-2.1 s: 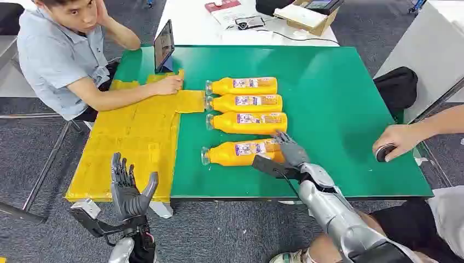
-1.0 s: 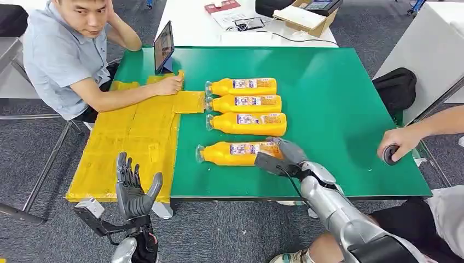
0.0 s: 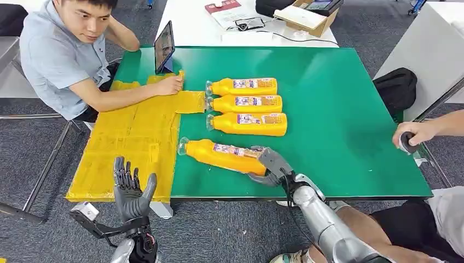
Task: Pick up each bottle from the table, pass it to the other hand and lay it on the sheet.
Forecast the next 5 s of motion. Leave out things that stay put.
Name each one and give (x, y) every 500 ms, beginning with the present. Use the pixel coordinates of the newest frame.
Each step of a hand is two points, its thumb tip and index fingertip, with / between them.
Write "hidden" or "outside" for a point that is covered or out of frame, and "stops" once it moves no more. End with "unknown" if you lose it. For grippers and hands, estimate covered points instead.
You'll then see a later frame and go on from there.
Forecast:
orange detergent bottle: (225, 157) (219, 153) (212, 149) (197, 149) (181, 149) (171, 143) (165, 148) (156, 154) (153, 156) (143, 147) (142, 146)
left robot hand: (153, 174)/(120, 157) (162, 175)/(130, 159) (171, 174)/(143, 159) (174, 166)/(150, 150) (178, 164)/(153, 147) (189, 168)/(163, 146) (190, 167)/(164, 147) (180, 168)/(157, 149) (175, 171)/(152, 149) (161, 162)/(133, 142) (155, 160)/(136, 138)
right robot hand: (249, 174)/(251, 147) (244, 174)/(248, 145) (239, 172)/(243, 142) (226, 175)/(229, 142) (210, 181)/(212, 146) (197, 181)/(200, 146) (193, 185)/(192, 148) (190, 193)/(186, 154) (197, 211)/(196, 158) (214, 202)/(221, 144) (226, 190)/(226, 138)
human hand (operator in white shirt) on the right: (410, 144)/(395, 144) (433, 142)/(414, 147) (452, 144)/(431, 153) (456, 166)/(435, 174) (458, 188)/(438, 195) (461, 197)/(445, 203) (462, 202)/(451, 209) (463, 195)/(454, 202) (461, 162)/(451, 170) (455, 123)/(439, 140) (457, 126)/(439, 144)
human hand (operator in white shirt) on the left: outside outside (441, 245)/(431, 250) (452, 235)/(444, 240) (455, 228)/(447, 234) (447, 227)/(437, 232) (446, 234)/(435, 239) (447, 240)/(438, 246) (447, 256)/(437, 260) outside outside

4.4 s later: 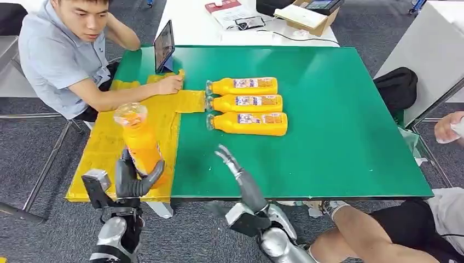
orange detergent bottle: (144, 147) (142, 146) (141, 146) (142, 145) (142, 145) (142, 145) (142, 145) (142, 145) (142, 144) (146, 80) (146, 80)
orange detergent bottle: (248, 124) (248, 124) (248, 124) (248, 124) (248, 124) (248, 124) (252, 133) (255, 142) (255, 142) (253, 145) (241, 151)
left robot hand: (162, 162)/(132, 143) (156, 160)/(136, 139) (151, 158)/(139, 134) (154, 164)/(152, 124) (163, 145)/(150, 103) (153, 120)/(109, 90) (160, 131)/(119, 101) (167, 143)/(128, 112) (169, 141)/(128, 110) (170, 145)/(133, 114) (167, 147)/(133, 119)
right robot hand: (211, 205)/(220, 145) (224, 193)/(225, 139) (236, 181)/(230, 133) (241, 174)/(231, 132) (233, 173)/(229, 130) (240, 159)/(257, 115) (255, 157)/(269, 119) (270, 155)/(281, 123) (265, 155)/(272, 126) (262, 159)/(268, 134) (256, 169)/(255, 139)
human hand (person in blue shirt) on the left: (178, 76)/(183, 81) (178, 76)/(183, 81) (178, 76)/(183, 81) (178, 76)/(183, 81) (176, 76)/(181, 80) (209, 108)/(218, 117) (217, 118)/(225, 128) (226, 129)/(231, 139) (161, 142)/(175, 140) (161, 77)/(175, 77) (116, 19)/(127, 26)
human hand (person in blue shirt) on the right: (104, 16)/(106, 4) (104, 16)/(106, 4) (104, 16)/(106, 4) (104, 16)/(106, 4) (102, 14)/(104, 2) (107, 13)/(107, 1) (109, 16)/(109, 4) (111, 18)/(112, 7) (109, 17)/(109, 5) (102, 18)/(102, 7) (108, 22)/(112, 16)
human hand (operator in white shirt) on the right: (455, 122)/(439, 139) (457, 125)/(439, 143) (459, 128)/(439, 147) (460, 129)/(437, 148) (449, 124)/(425, 128) (404, 121)/(386, 114) (399, 139)/(381, 132) (394, 158)/(376, 150) (398, 164)/(383, 155) (463, 171)/(455, 179) (460, 141)/(444, 161)
human hand (operator in white shirt) on the left: outside outside (400, 227)/(373, 231) (425, 220)/(392, 218) (457, 256)/(448, 260) outside outside outside outside outside outside

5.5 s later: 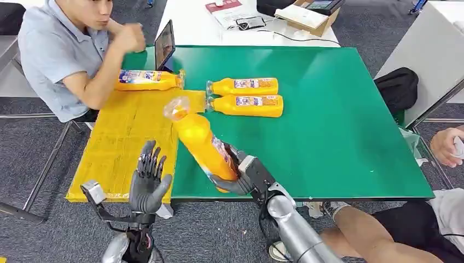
orange detergent bottle: (204, 147) (209, 136) (180, 145) (173, 156) (167, 166) (167, 167) (161, 164) (150, 152) (143, 142) (159, 150) (163, 152)
left robot hand: (170, 176)/(151, 142) (189, 196)/(164, 147) (192, 192)/(160, 148) (191, 188)/(166, 144) (189, 183)/(173, 140) (188, 179)/(173, 146) (180, 171)/(162, 144) (167, 159)/(149, 133) (158, 152)/(144, 125) (170, 161)/(169, 135) (176, 154)/(168, 126)
right robot hand: (212, 177)/(223, 144) (215, 171)/(227, 134) (196, 179)/(202, 142) (193, 188)/(194, 148) (191, 196)/(186, 155) (188, 202)/(179, 153) (190, 207)/(187, 146) (200, 201)/(205, 136) (210, 193)/(221, 128) (211, 192)/(218, 130) (216, 190)/(222, 131)
human hand (person in blue shirt) on the left: (135, 28)/(144, 36) (177, 92)/(183, 97) (178, 91)/(183, 95) (178, 91)/(183, 95) (178, 91)/(183, 95) (178, 91)/(183, 95) (178, 91)/(183, 95) (178, 91)/(183, 95) (178, 91)/(183, 95) (178, 91)/(183, 95) (190, 93)/(197, 99)
human hand (operator in white shirt) on the right: (460, 142)/(444, 163) (463, 177)/(455, 193) (463, 202)/(457, 217) (463, 205)/(457, 221) (463, 209)/(457, 226) (463, 198)/(455, 213) (462, 175)/(448, 190) (461, 164)/(443, 180) (458, 158)/(439, 174) (453, 160)/(436, 175) (442, 152)/(425, 160)
human hand (operator in white shirt) on the left: outside outside outside outside outside outside outside outside (405, 239)/(382, 245) (401, 229)/(379, 236) outside

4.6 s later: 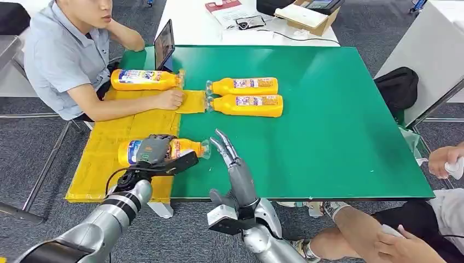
orange detergent bottle: (162, 152) (163, 152) (164, 153) (164, 153) (167, 150) (168, 145) (165, 140) (148, 136) (144, 115) (144, 97) (143, 97)
orange detergent bottle: (245, 105) (247, 105) (249, 106) (262, 130) (261, 146) (260, 148) (260, 154) (262, 149) (259, 145) (245, 141) (215, 146)
left robot hand: (173, 163)/(174, 137) (177, 152)/(166, 124) (181, 140)/(158, 111) (166, 150)/(132, 124) (143, 174)/(98, 152) (139, 174)/(92, 152) (138, 173)/(91, 151) (142, 172)/(96, 149) (148, 176)/(106, 150) (163, 184)/(129, 152) (178, 189)/(145, 154)
right robot hand: (212, 192)/(218, 130) (217, 190)/(224, 131) (223, 188)/(230, 131) (236, 187)/(249, 136) (262, 175)/(273, 134) (264, 164)/(274, 128) (266, 164)/(271, 129) (273, 160)/(281, 130) (270, 162)/(276, 138) (256, 168)/(266, 140) (229, 175)/(236, 142)
human hand (person in blue shirt) on the left: (178, 91)/(183, 95) (193, 94)/(200, 100) (209, 96)/(217, 104) (225, 129)/(233, 140) (222, 141)/(230, 152) (222, 140)/(229, 153) (219, 141)/(223, 158) (199, 121)/(199, 139) (159, 109)/(166, 122) (159, 92)/(172, 96) (166, 102)/(176, 106)
human hand (person in blue shirt) on the right: (104, 20)/(104, 9) (106, 19)/(106, 8) (108, 19)/(108, 7) (111, 20)/(111, 8) (113, 21)/(113, 10) (113, 22)/(113, 11) (114, 23)/(114, 12) (112, 23)/(112, 11) (109, 22)/(109, 10) (109, 20)/(109, 9) (106, 15)/(105, 5)
human hand (operator in white shirt) on the right: (452, 160)/(435, 175) (440, 150)/(422, 156) (427, 140)/(410, 136) (411, 139)/(392, 131) (415, 155)/(394, 147) (407, 158)/(388, 150) (391, 157)/(375, 149) (396, 159)/(379, 152) (407, 151)/(389, 150) (435, 143)/(416, 157) (447, 175)/(433, 192)

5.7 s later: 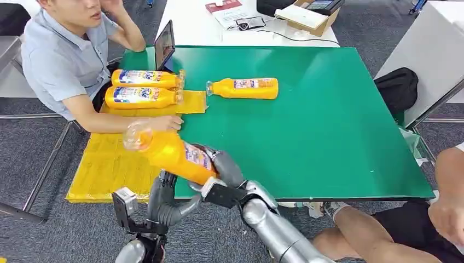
orange detergent bottle: (174, 154) (170, 165) (168, 173) (174, 171) (178, 163) (148, 136) (143, 137) (153, 150) (163, 158) (164, 158) (158, 153)
left robot hand: (200, 196)/(168, 158) (192, 186)/(167, 146) (187, 179)/(168, 139) (194, 180)/(180, 147) (198, 170)/(184, 138) (168, 141)/(139, 117) (163, 145)/(154, 116) (172, 161)/(172, 132) (199, 176)/(200, 139) (205, 167)/(195, 123) (169, 153)/(145, 118)
right robot hand: (190, 184)/(193, 145) (188, 196)/(188, 155) (187, 204)/(184, 163) (190, 201)/(187, 160) (186, 199)/(194, 132) (232, 192)/(249, 126) (242, 193)/(254, 127) (242, 192)/(250, 127) (245, 186)/(252, 125) (247, 184)/(255, 125) (245, 186)/(261, 133)
human hand (person in blue shirt) on the left: (176, 117)/(183, 121) (176, 117)/(183, 121) (176, 117)/(183, 121) (176, 117)/(183, 121) (176, 117)/(183, 121) (171, 111)/(178, 115) (157, 92)/(164, 95) (156, 90)/(163, 93) (159, 93)/(167, 96) (153, 127)/(152, 140) (181, 107)/(185, 115)
human hand (person in blue shirt) on the right: (102, 7)/(100, 0) (100, 11)/(102, 3) (99, 14)/(104, 5) (99, 13)/(104, 5) (104, 12)/(109, 4) (96, 18)/(102, 10) (93, 20)/(97, 11) (94, 18)/(98, 10) (96, 11)/(99, 3) (103, 5)/(102, 1) outside
human hand (operator in white shirt) on the right: (463, 221)/(455, 240) (463, 220)/(454, 239) (463, 218)/(454, 236) (463, 203)/(457, 219) (455, 145)/(434, 160) (449, 142)/(430, 156) (447, 142)/(430, 156) (445, 143)/(428, 157) (441, 144)/(425, 157) (436, 138)/(415, 142) (426, 130)/(406, 126)
human hand (operator in white shirt) on the left: outside outside outside outside outside (435, 254)/(419, 259) (415, 244)/(394, 249) (423, 232)/(398, 238) (454, 223)/(424, 224) outside outside

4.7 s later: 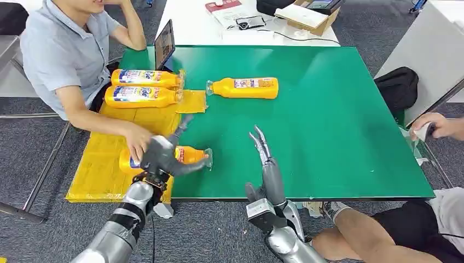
orange detergent bottle: (164, 158) (154, 150) (154, 149) (152, 150) (135, 139) (135, 119) (136, 114) stops
orange detergent bottle: (243, 87) (243, 87) (249, 129) (247, 147) (246, 152) (245, 152) (244, 152) (244, 142) (244, 131) (199, 114) (138, 134)
left robot hand: (206, 162)/(191, 116) (145, 147)/(114, 118) (142, 158)/(92, 124) (151, 152)/(102, 117) (160, 149)/(115, 115) (164, 149)/(122, 115) (166, 151)/(127, 117) (165, 163)/(129, 129) (162, 178)/(130, 142) (178, 173)/(144, 131) (179, 165)/(144, 128)
right robot hand: (248, 184)/(256, 126) (244, 187)/(265, 137) (265, 187)/(280, 137) (269, 173)/(279, 128) (267, 167)/(273, 126) (267, 165)/(271, 129) (266, 166)/(268, 137) (259, 165)/(266, 137) (250, 164)/(266, 134) (218, 151)/(231, 116) (178, 174)/(179, 126)
human hand (person in blue shirt) on the left: (151, 142)/(145, 158) (201, 84)/(212, 86) (218, 122)/(225, 132) (216, 136)/(219, 149) (175, 133)/(174, 148) (166, 111)/(171, 124) (119, 141)/(124, 154) (101, 144)/(107, 155) (94, 135)/(102, 145) (94, 129)/(99, 138) (94, 129)/(99, 137)
human hand (person in blue shirt) on the right: (106, 2)/(104, 0) outside outside outside (102, 6)/(102, 0) (82, 10)/(85, 1) (79, 13)/(84, 3) (91, 34)/(97, 28) (106, 60)/(114, 60) (97, 70)/(108, 67) (97, 68)/(109, 65)
human hand (operator in white shirt) on the right: (434, 135)/(411, 136) (420, 127)/(402, 120) (411, 139)/(393, 131) (398, 152)/(380, 145) (389, 165)/(372, 159) (389, 170)/(373, 161) (395, 171)/(377, 162) (420, 172)/(399, 173) (451, 174)/(425, 187) (463, 217)/(455, 232) (463, 217)/(451, 235)

